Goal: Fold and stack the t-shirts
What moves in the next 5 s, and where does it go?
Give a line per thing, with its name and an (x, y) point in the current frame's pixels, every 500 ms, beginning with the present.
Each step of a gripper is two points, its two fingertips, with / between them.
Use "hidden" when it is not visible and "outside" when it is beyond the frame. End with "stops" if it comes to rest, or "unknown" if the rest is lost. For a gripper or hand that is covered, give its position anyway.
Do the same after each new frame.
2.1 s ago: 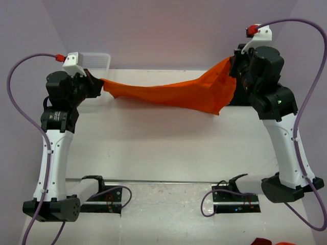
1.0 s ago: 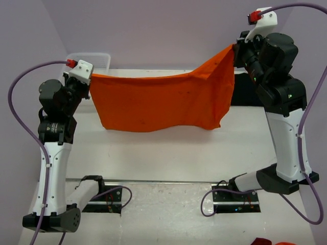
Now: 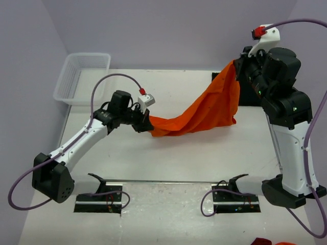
orange t-shirt: (203, 108) (197, 116) (193, 120) (192, 121) (191, 121) (192, 121) (193, 122) (193, 122) (197, 118) (178, 102) (164, 89)
robot's left gripper: (154, 128)/(154, 128) (162, 151)/(162, 151) (156, 147)/(160, 151) (155, 145)/(161, 147) (158, 159)/(162, 158) (160, 158)/(165, 156) (163, 158)/(167, 156) (166, 157)/(166, 157) (158, 149)/(158, 149) (116, 84)/(116, 84) (109, 46)/(109, 46)
robot's right gripper: (236, 60)/(236, 60) (231, 70)/(231, 70) (230, 74)/(230, 74) (228, 74)/(228, 74) (226, 77)/(226, 77) (227, 78)/(227, 78) (227, 80)/(227, 80) (229, 81)/(229, 81) (230, 81)/(230, 81) (233, 54)/(233, 54) (233, 29)/(233, 29)

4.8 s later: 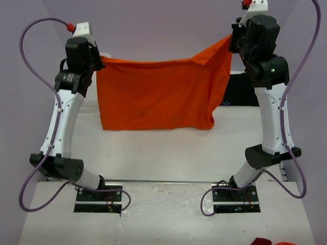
orange t-shirt: (162, 90) (167, 96) (172, 106) (173, 103) (165, 69) (170, 66) (170, 95) (178, 96) (204, 87) (176, 81) (160, 54)
robot's left gripper: (99, 58)/(99, 58) (111, 33)/(111, 33) (78, 41)/(78, 41) (116, 34)/(116, 34) (102, 12)/(102, 12) (117, 67)/(117, 67) (115, 91)/(115, 91) (115, 84)/(115, 84) (94, 44)/(94, 44) (106, 21)/(106, 21) (78, 7)/(78, 7)
robot's right gripper: (234, 35)/(234, 35) (237, 21)/(237, 21) outside (231, 13)/(231, 13) (226, 8)/(226, 8) (213, 68)/(213, 68) (220, 91)/(220, 91) (218, 89)/(218, 89) (298, 38)/(298, 38) outside outside

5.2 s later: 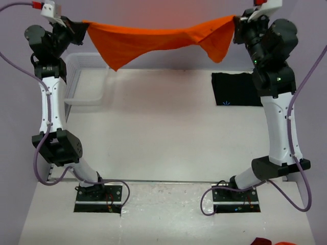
orange t-shirt: (158, 41) (161, 76) (163, 112) (169, 111) (179, 78) (175, 89) (167, 66) (166, 74) (166, 97) (165, 114) (164, 115)
robot's left gripper: (89, 24)/(89, 24) (114, 113)/(114, 113) (110, 118)/(110, 118) (111, 113)/(111, 113) (102, 57)/(102, 57) (99, 25)/(99, 25) (106, 19)/(106, 19) (105, 42)/(105, 42) (122, 96)/(122, 96) (119, 126)/(119, 126) (109, 127)/(109, 127)
robot's right gripper: (235, 17)/(235, 17) (208, 111)/(208, 111) (212, 123)/(212, 123) (212, 117)/(212, 117) (236, 39)/(236, 39) (243, 15)/(243, 15) (219, 16)/(219, 16) (225, 36)/(225, 36) (204, 108)/(204, 108) (207, 130)/(207, 130) (208, 135)/(208, 135)

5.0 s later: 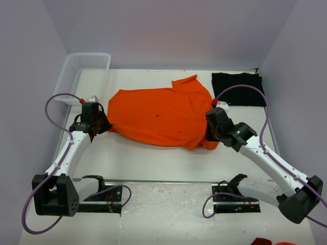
robot's left gripper: (111, 126)/(111, 126) (107, 138)/(107, 138) (111, 151)/(111, 151) (112, 156)/(112, 156) (109, 144)/(109, 144) (111, 137)/(111, 137) (112, 134)/(112, 134) (112, 132)/(112, 132) (111, 128)/(111, 128) (112, 128)/(112, 128) (105, 118)/(110, 116)
robot's right gripper: (207, 134)/(207, 134) (209, 136)/(209, 136) (210, 135)/(210, 135) (210, 135)/(210, 135) (203, 123)/(203, 123) (208, 114)/(208, 114) (206, 109)/(206, 109) (207, 107)/(207, 107) (209, 103)/(209, 103) (206, 105)/(206, 105) (203, 102)/(204, 102)

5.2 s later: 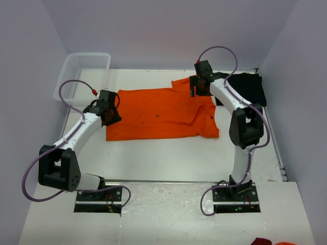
robot's left gripper: (114, 122)/(118, 120) (136, 121)/(136, 121) (139, 128)/(139, 128) (138, 133)/(138, 133) (137, 135)/(137, 135) (138, 137)/(138, 137) (134, 137)/(134, 137) (127, 135)/(127, 135) stops
robot's right gripper: (195, 96)/(208, 95) (198, 108)/(202, 108) (188, 120)/(197, 121) (188, 122)/(191, 123) (183, 107)/(185, 107) (195, 116)/(210, 116) (206, 128)/(220, 132) (206, 135)/(217, 139) (209, 136)/(215, 138) (208, 139)/(212, 141) (213, 133)/(213, 133)

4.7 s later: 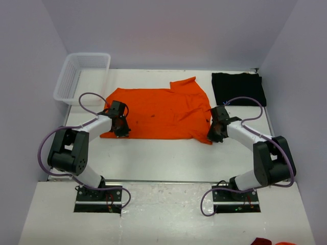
orange t-shirt: (159, 112) (160, 112) (160, 112) (158, 114) (155, 115) (155, 115) (155, 115) (157, 119) (159, 126) (160, 131) (160, 131)
robot's left gripper: (128, 135)/(128, 135) (127, 136)/(127, 136) (127, 136)/(127, 136) (126, 136)/(126, 136) (127, 137)/(127, 137) (131, 128)/(131, 128) (135, 131)/(135, 131) (134, 136)/(134, 136) (136, 143)/(136, 143) (136, 150)/(136, 150) (145, 102)/(145, 102)
robot's right gripper: (210, 140)/(210, 140) (216, 129)/(216, 129) (219, 135)/(219, 135) (215, 133)/(224, 135) (207, 119)/(207, 119) (190, 126)/(190, 126) (190, 130)/(190, 130) (193, 135)/(193, 135) (196, 143)/(196, 143) (199, 146)/(199, 146) (184, 78)/(197, 80)

